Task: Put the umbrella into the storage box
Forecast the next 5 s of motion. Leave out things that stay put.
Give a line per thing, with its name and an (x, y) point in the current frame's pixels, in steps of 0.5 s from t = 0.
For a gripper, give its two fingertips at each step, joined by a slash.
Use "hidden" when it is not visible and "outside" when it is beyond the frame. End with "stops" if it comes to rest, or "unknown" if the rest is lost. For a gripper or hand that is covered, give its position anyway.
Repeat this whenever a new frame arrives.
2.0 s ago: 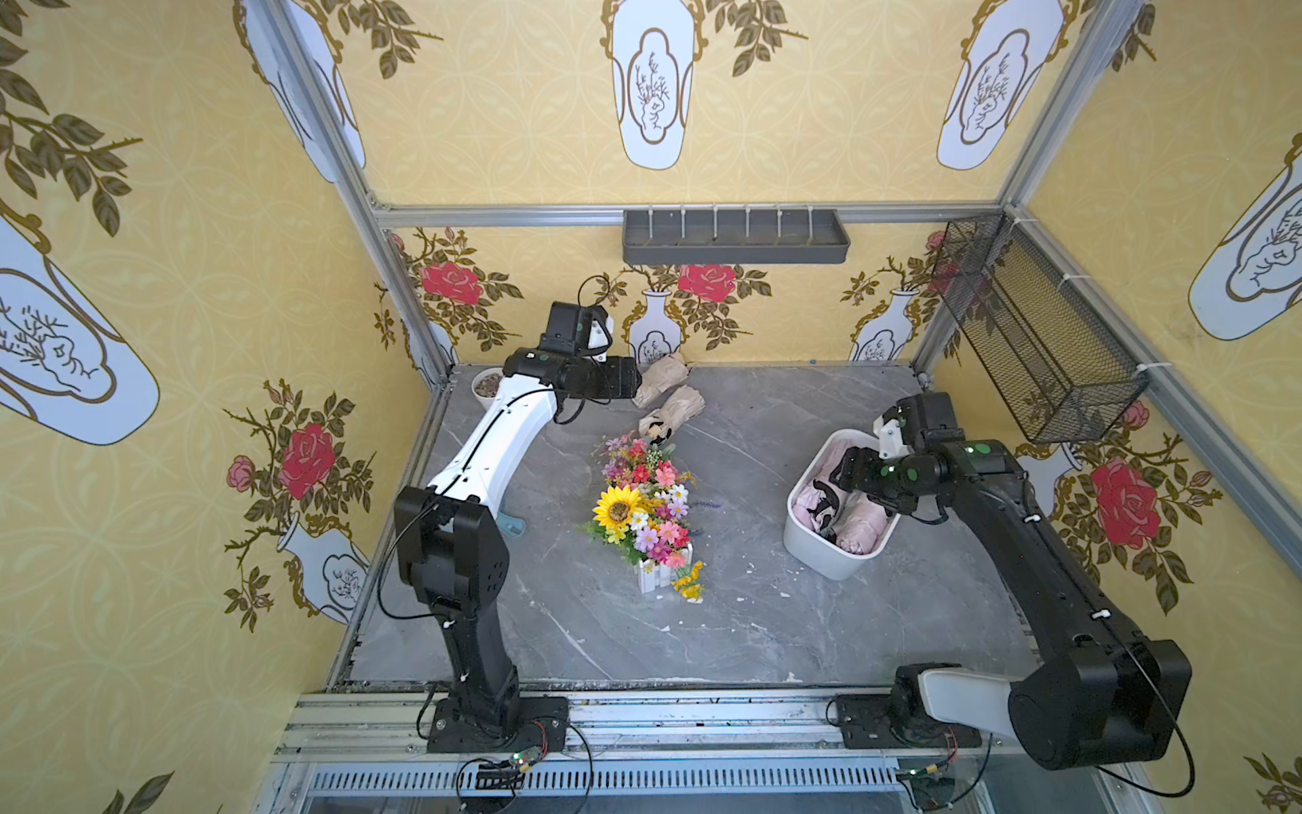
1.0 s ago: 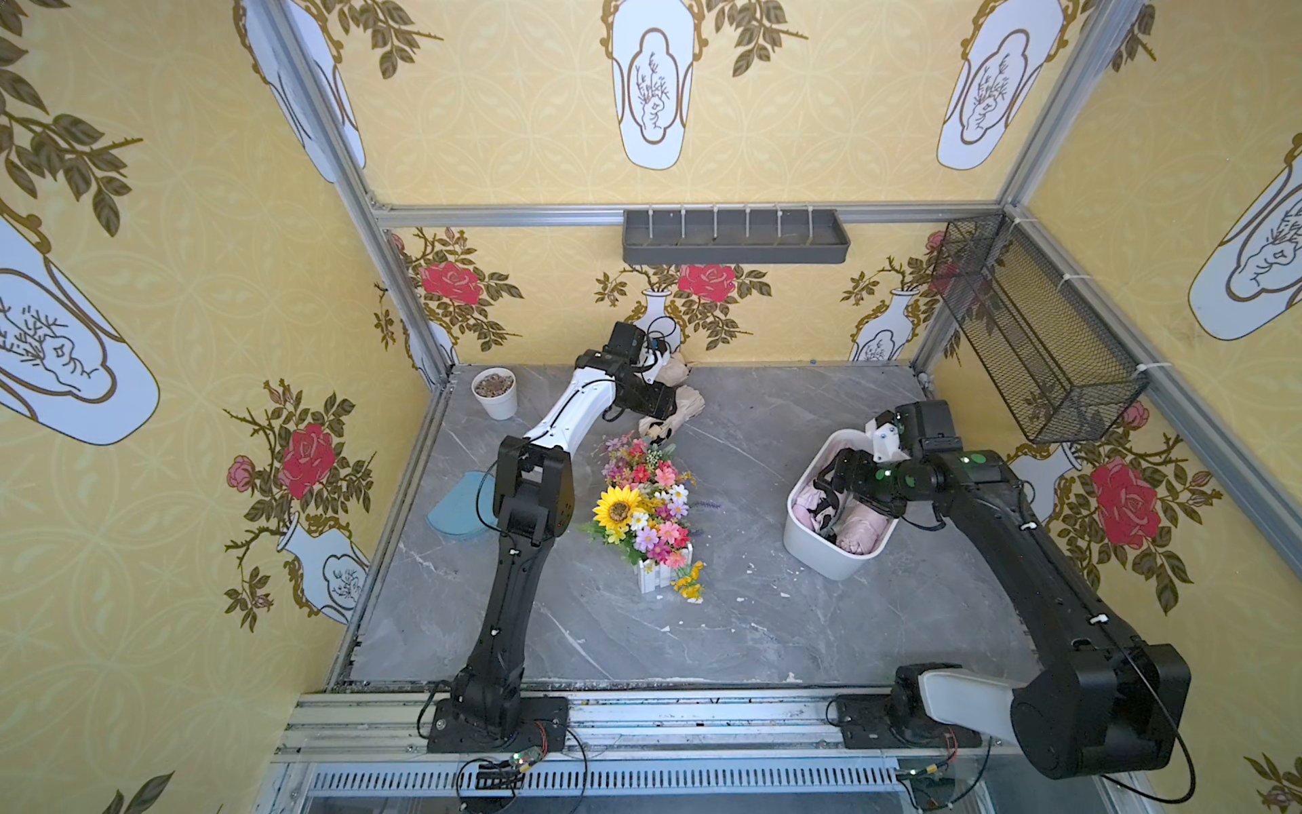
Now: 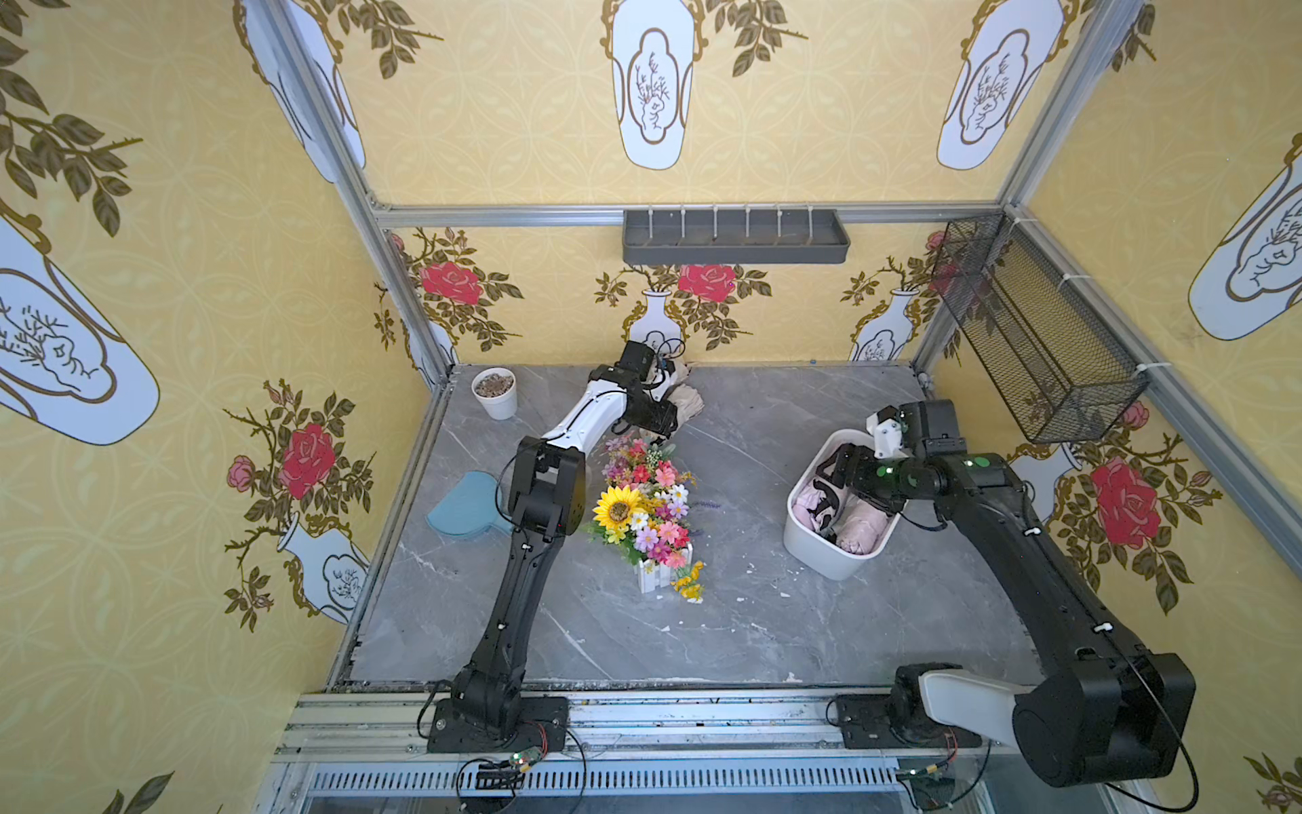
beige folded umbrella: (671, 413) (673, 401) (675, 376) (677, 389) (679, 403) (688, 412) (699, 419) (742, 436) (797, 456) (844, 474) (840, 476)
robot's left gripper: (654, 420)/(675, 427) (663, 407)/(673, 410) (660, 348)/(670, 350) (657, 363)/(667, 363) (666, 406)/(672, 404) (678, 432)/(682, 431) (690, 437)/(693, 436) (687, 439)/(696, 437) (671, 450)/(688, 450) stops
robot's right gripper: (818, 471)/(851, 488) (820, 469)/(852, 487) (821, 470)/(853, 489) (804, 462)/(830, 478) (741, 441)/(759, 451) (716, 421)/(731, 432) (704, 421)/(712, 427) (718, 427)/(724, 431) (839, 440)/(847, 450) (857, 469)/(864, 480) (848, 472)/(854, 482)

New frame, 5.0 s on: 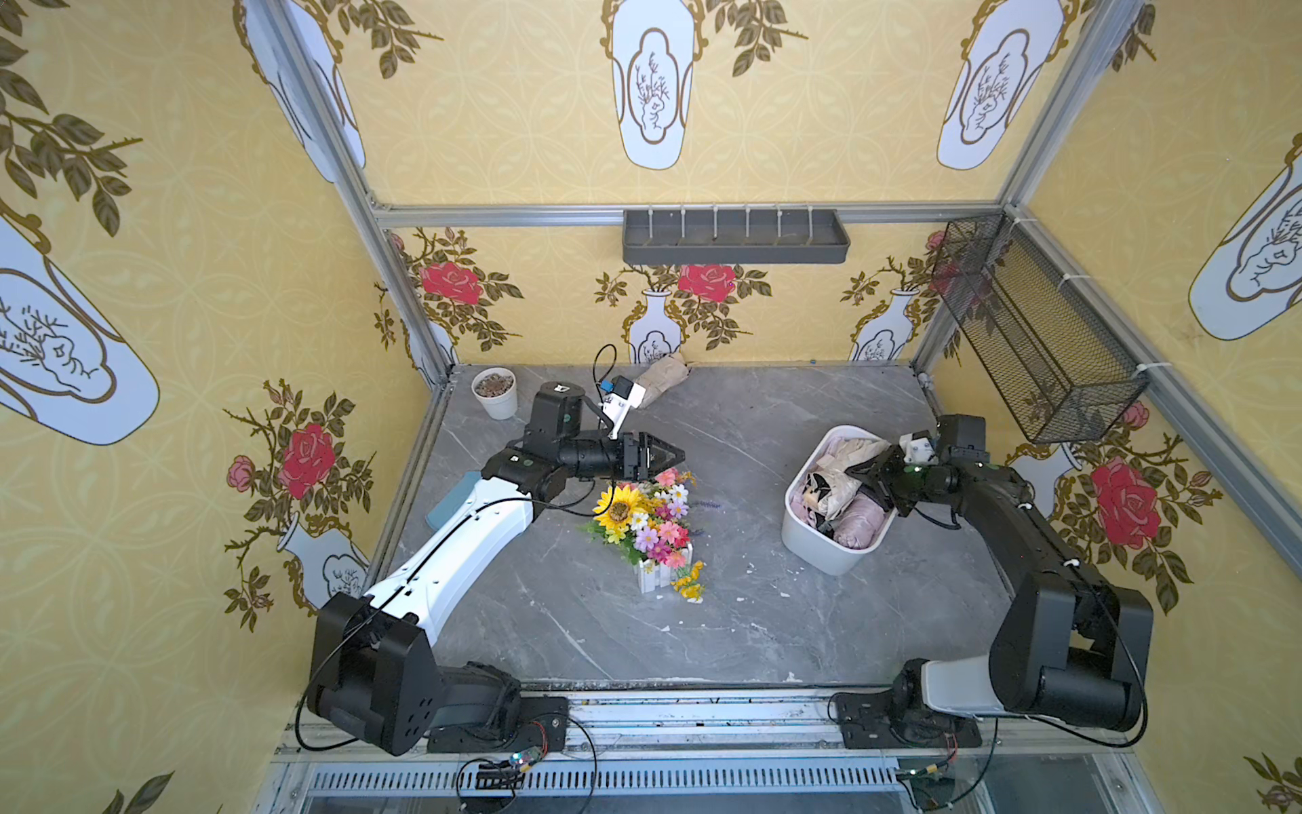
beige folded umbrella: (659, 379) (659, 379) (659, 379) (659, 379) (659, 379) (659, 379) (659, 379) (654, 379) (646, 380) (638, 380) (605, 407)
robot's left gripper: (666, 457)/(684, 457) (667, 458)/(684, 456) (665, 457)/(683, 455) (633, 404)/(667, 405) (616, 347)/(651, 355) (621, 365)/(650, 375) (624, 380)/(654, 390) (626, 391)/(652, 401) (635, 393)/(646, 396) (627, 367)/(636, 367) (621, 356)/(622, 356)
robot's right gripper: (848, 472)/(854, 483) (851, 461)/(868, 483) (868, 451)/(891, 475) (819, 457)/(851, 470) (806, 462)/(840, 475) (802, 472)/(836, 486) stops

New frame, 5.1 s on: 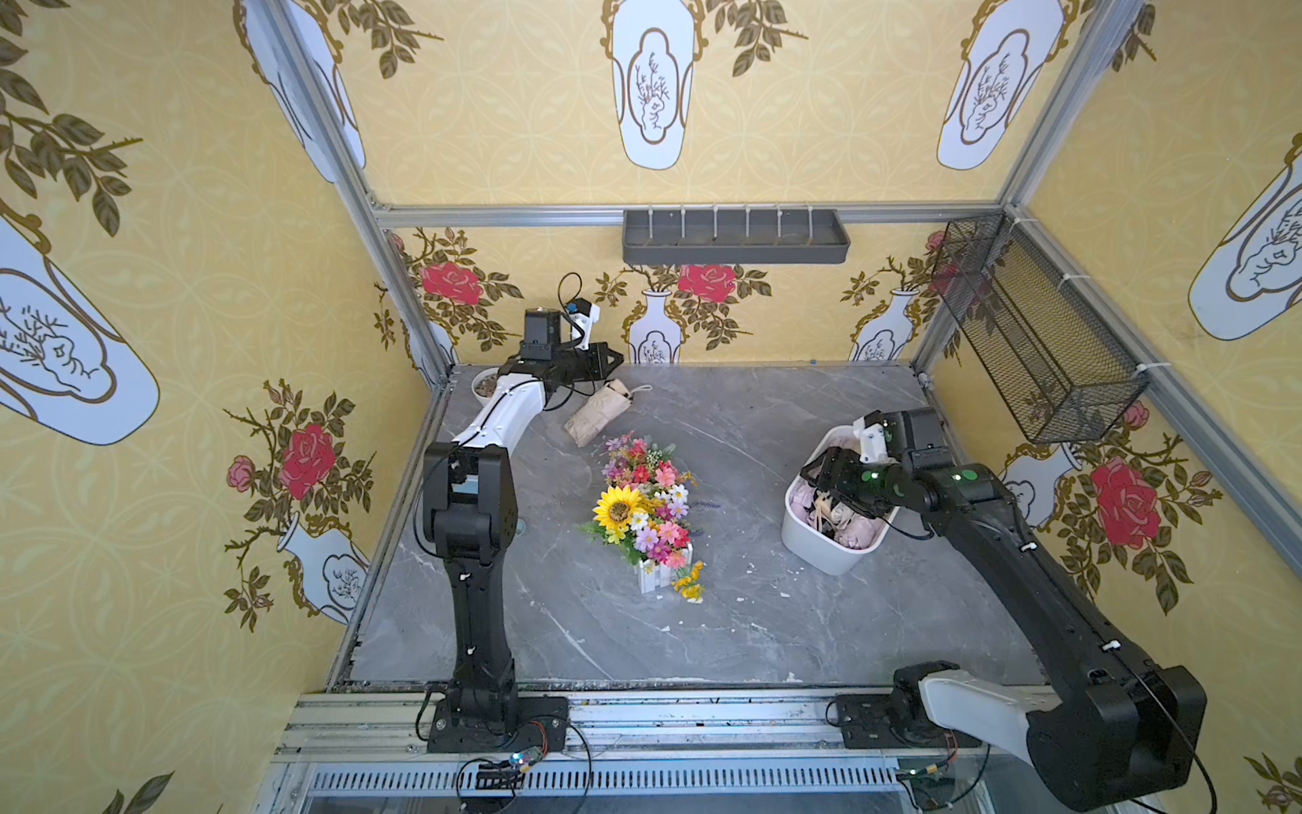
beige folded umbrella: (598, 413) (592, 427) (592, 427) (587, 429) (579, 428) (574, 421) (594, 423) (616, 421) (639, 417) (654, 419) (662, 421)
robot's left gripper: (620, 358)/(621, 357) (584, 392)/(619, 393) (578, 412)/(614, 417) (592, 422)/(605, 425) (584, 413)/(598, 413) (572, 411)/(587, 409) (600, 413)/(611, 409) (629, 409)/(635, 405) (652, 407)/(657, 403) (668, 409)/(673, 405) (677, 410)/(682, 406)
robot's right gripper: (802, 473)/(830, 491) (802, 480)/(832, 500) (794, 483)/(824, 503) (795, 482)/(824, 501) (787, 489)/(817, 507) (714, 502)/(745, 505) (674, 485)/(701, 487) (656, 463)/(679, 467) (646, 462)/(666, 466) stops

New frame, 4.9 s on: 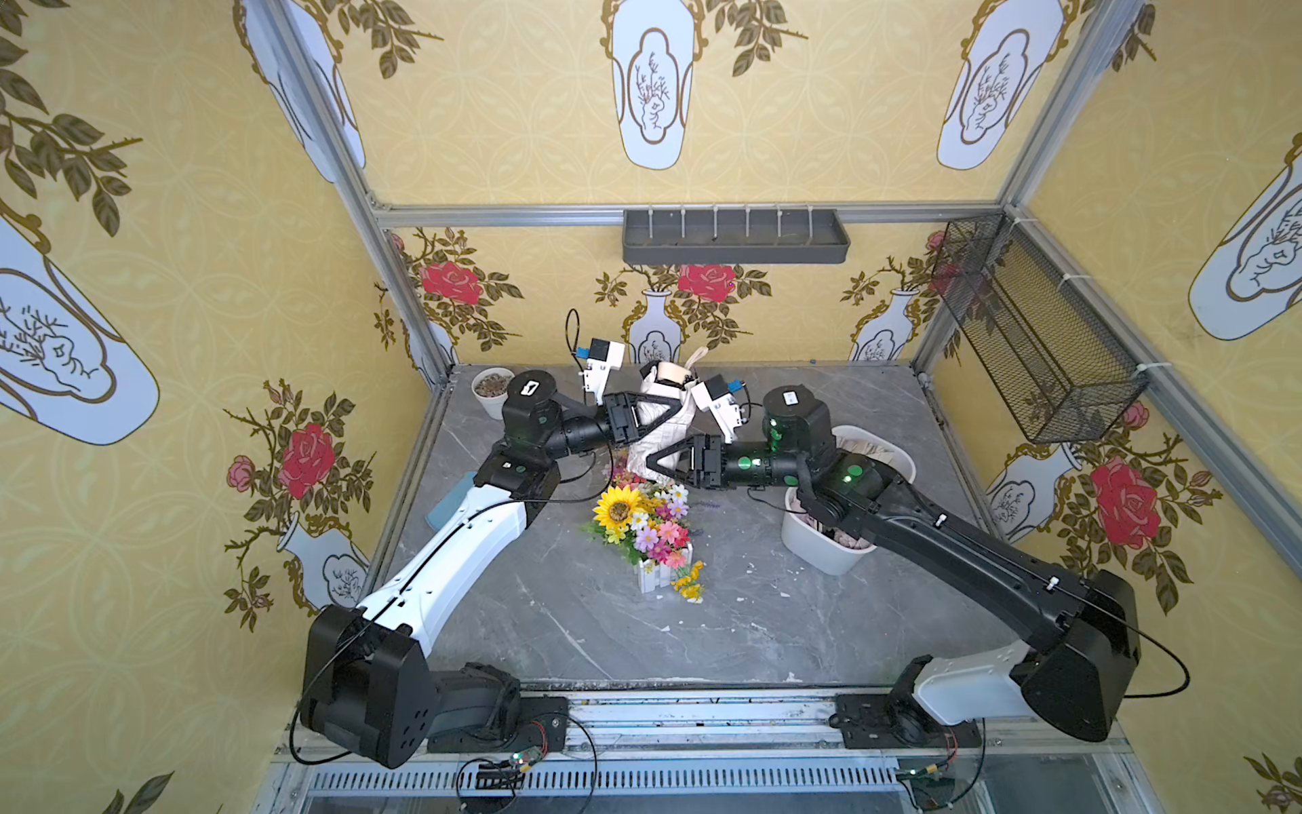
beige folded umbrella: (661, 421) (665, 421) (681, 421) (780, 436) (852, 464) (863, 483) (865, 494) stops
robot's left gripper: (676, 410)/(681, 406) (679, 409)/(683, 406) (676, 414)/(686, 406) (661, 421)/(680, 415) (658, 430)/(678, 425) stops
robot's right gripper: (647, 462)/(662, 465) (653, 457)/(662, 460) (672, 455)/(679, 458) (756, 461)/(767, 468) (833, 491)/(847, 500) (853, 506)/(870, 517) (850, 501)/(886, 522) (878, 501)/(894, 508) (875, 505)/(887, 511) (865, 504)/(878, 512) (884, 470)/(902, 480)

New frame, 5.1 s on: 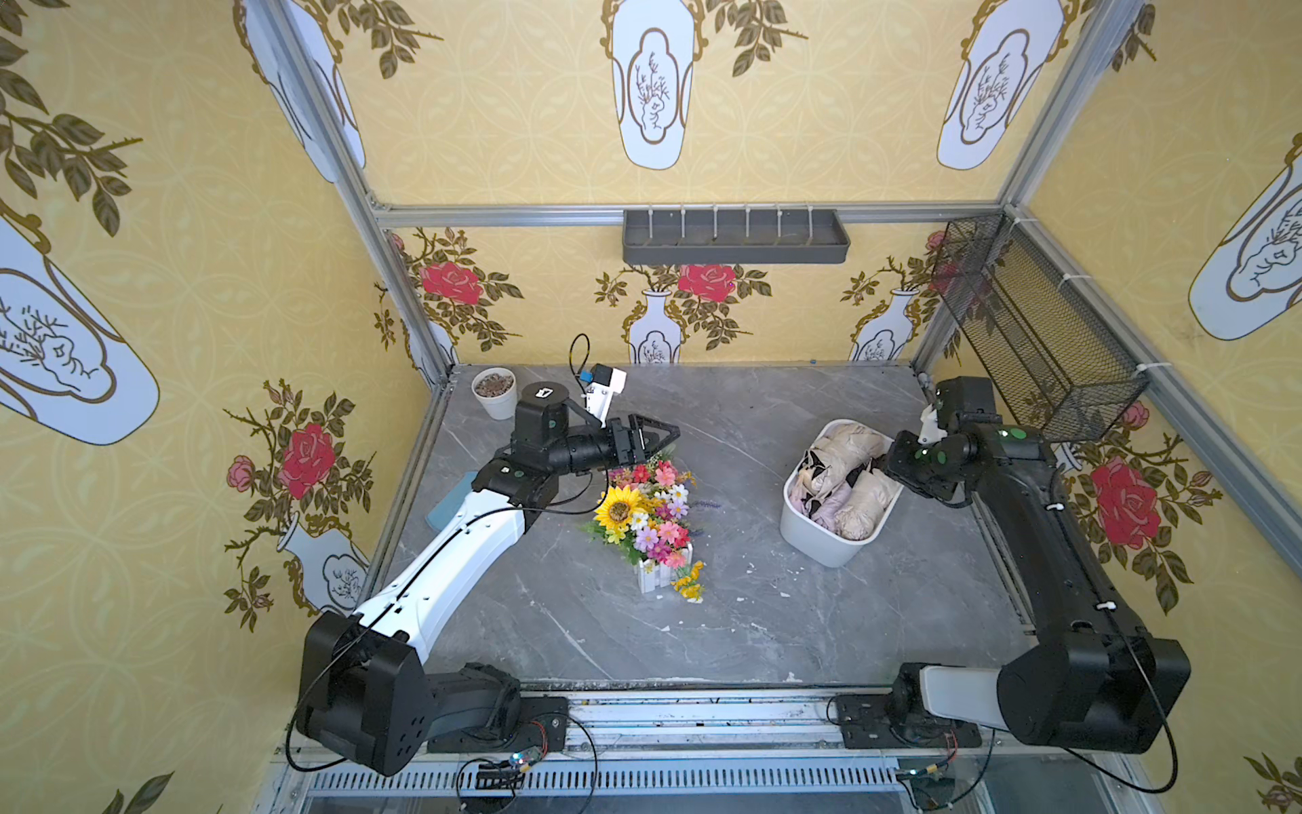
beige folded umbrella: (832, 462) (830, 466) (830, 470) (830, 473) (830, 470) (830, 470) (830, 470) (830, 470) (830, 470) (830, 470) (790, 459)
beige folded umbrella: (869, 497) (869, 497) (869, 497) (869, 497) (869, 497) (869, 497) (869, 497) (869, 497) (869, 497) (869, 497) (831, 477)
white storage box: (842, 492) (842, 492) (842, 492) (842, 492) (842, 492) (842, 492) (842, 492) (842, 492) (842, 492) (842, 492) (804, 480)
robot's left gripper: (658, 438)/(678, 432) (660, 440)/(680, 432) (661, 440)/(680, 432) (661, 441)/(680, 434) (660, 441)/(679, 434) (630, 430)/(653, 423) (568, 436)/(601, 424) (492, 475)/(541, 456) stops
robot's right gripper: (883, 467)/(898, 476) (838, 435)/(848, 439) (818, 448)/(825, 451) (828, 439)/(846, 444) (848, 436)/(860, 440) (844, 449)/(856, 454) (850, 429)/(882, 441) (866, 463)/(902, 474) (943, 494)/(973, 519) (905, 498)/(926, 521) (841, 476)/(862, 493)

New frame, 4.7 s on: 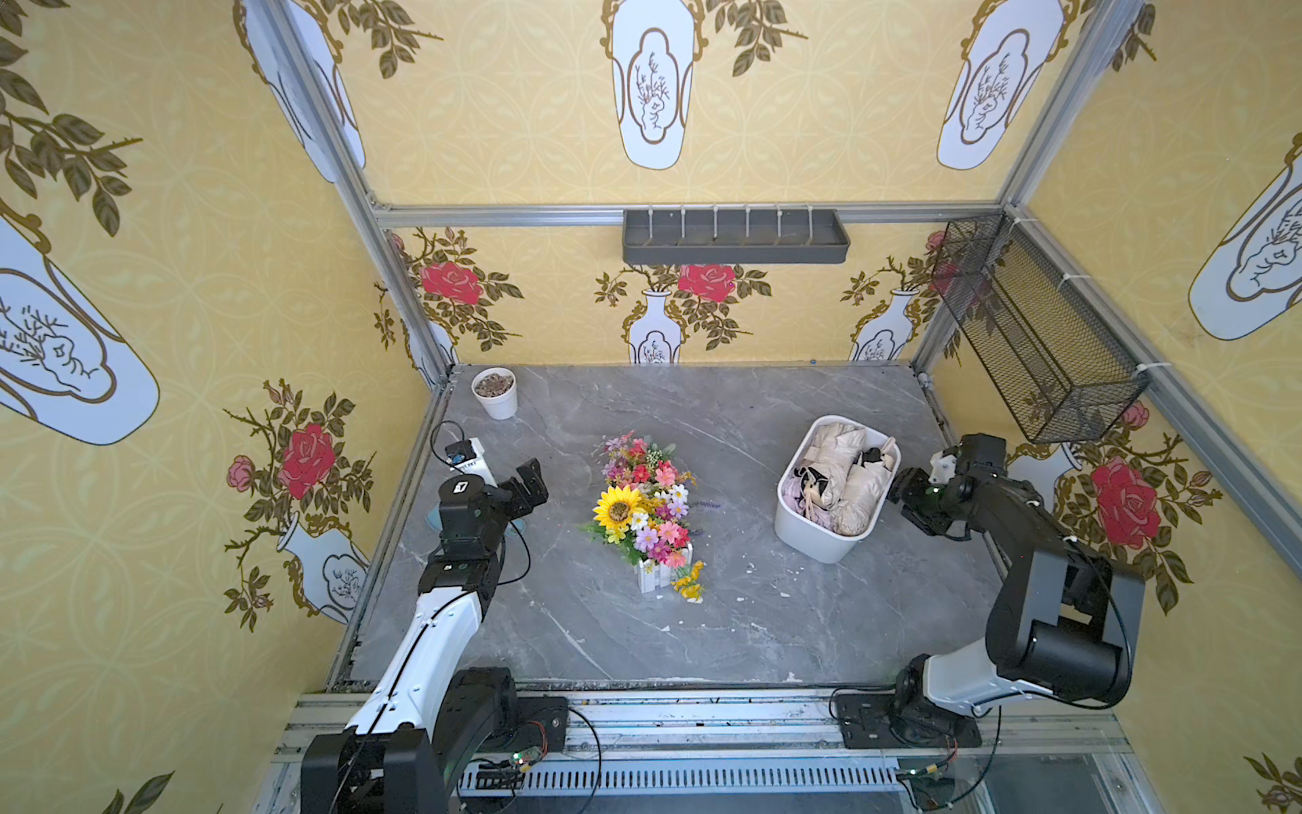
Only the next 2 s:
beige folded umbrella: (822, 466) (769, 454) stops
beige folded umbrella: (863, 490) (810, 468) stops
white storage box: (836, 488) (783, 474) stops
robot's left gripper: (489, 480)/(536, 463) (484, 481)/(530, 463) (469, 478)/(514, 460) (448, 470)/(495, 452) (483, 514)/(529, 500)
robot's right gripper: (879, 490)/(900, 510) (827, 465)/(850, 480) (846, 485)/(876, 492) (839, 494)/(874, 496) (840, 495)/(882, 499)

